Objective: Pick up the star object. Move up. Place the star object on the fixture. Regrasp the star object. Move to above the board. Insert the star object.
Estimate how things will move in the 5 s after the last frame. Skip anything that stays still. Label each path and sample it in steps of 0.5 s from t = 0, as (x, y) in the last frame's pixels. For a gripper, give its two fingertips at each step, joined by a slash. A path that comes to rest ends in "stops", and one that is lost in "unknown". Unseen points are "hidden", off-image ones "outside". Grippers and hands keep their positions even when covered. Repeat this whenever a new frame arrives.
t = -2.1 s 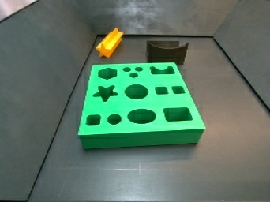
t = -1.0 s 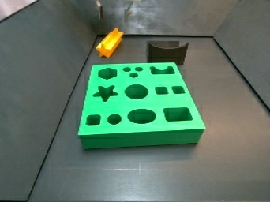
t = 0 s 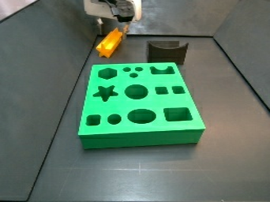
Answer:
orange star peg: (110, 43) (110, 43) (110, 43) (108, 42) (106, 42) (107, 42) (106, 35) (105, 25) (104, 12) (103, 0) (105, 0)
gripper: (124, 38)/(104, 35) (122, 42)/(102, 39) (119, 47)/(99, 45) (113, 48)/(104, 47) (113, 47)/(104, 46) (114, 47)/(105, 46) (113, 42)/(104, 41) (113, 31)/(103, 30) (112, 19)/(102, 18) (111, 3)/(100, 3) (112, 3)/(100, 3)

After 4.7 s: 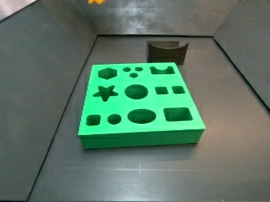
orange star peg: (102, 0) (108, 0) (119, 5) (131, 7) (144, 4) (156, 1) (168, 1) (169, 17) (170, 34) (169, 39) (169, 40)
gripper: outside (115, 7)/(103, 6) (127, 13)/(115, 12) (138, 17)/(125, 16) (152, 8)/(139, 9) (165, 5)/(151, 6) (177, 5)/(164, 6) (176, 23)/(164, 23) (175, 44)/(164, 43) (175, 44)/(164, 44) (185, 39)/(159, 38)

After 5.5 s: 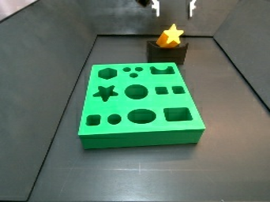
gripper: (190, 16)/(161, 17) outside outside outside outside outside outside outside outside (188, 21)/(160, 21) (184, 40)/(158, 40)

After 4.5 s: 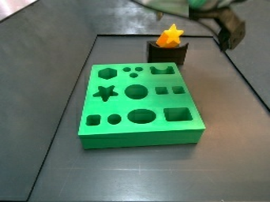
orange star peg: (169, 40) (169, 40) (175, 21) (179, 5) (174, 3) (168, 1) (152, 0) (137, 0) (133, 0) (128, 0) (121, 18)
gripper: (188, 21)/(160, 21) (184, 40)/(158, 40) (183, 28)/(170, 28) outside outside outside outside outside outside outside outside

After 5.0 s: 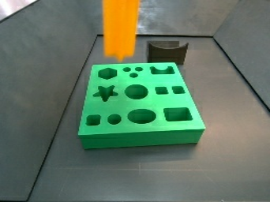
orange star peg: (121, 18) (110, 32) (106, 44) (107, 52) (107, 58) (104, 59) (104, 59) (105, 60) (103, 60) (92, 64) (92, 68)
green shape-sorter board: (140, 102) (140, 102) (140, 102) (140, 102) (140, 102) (140, 102) (140, 103) (141, 103) (141, 103) (133, 106) (133, 109)
gripper: outside (115, 16)/(95, 10) (115, 35)/(96, 29) (115, 43)/(97, 36) (114, 49)/(96, 42) (108, 51)/(92, 44) (109, 52)/(94, 44) (110, 52)/(95, 44) (106, 54)/(91, 47) (97, 60)/(81, 52) (91, 70)/(75, 62)

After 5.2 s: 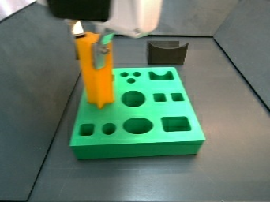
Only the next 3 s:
orange star peg: (97, 70) (102, 75) (108, 79) (110, 80) (111, 79) (113, 77) (113, 77)
green shape-sorter board: (136, 110) (140, 108) (145, 106) (146, 104) (147, 103) (147, 101) (147, 100)
gripper: (102, 67)/(86, 60) (119, 76)/(104, 70) (115, 77)/(100, 70) (115, 75)/(100, 70) (118, 72)/(104, 65) (117, 72)/(103, 65) (117, 73)/(102, 67)

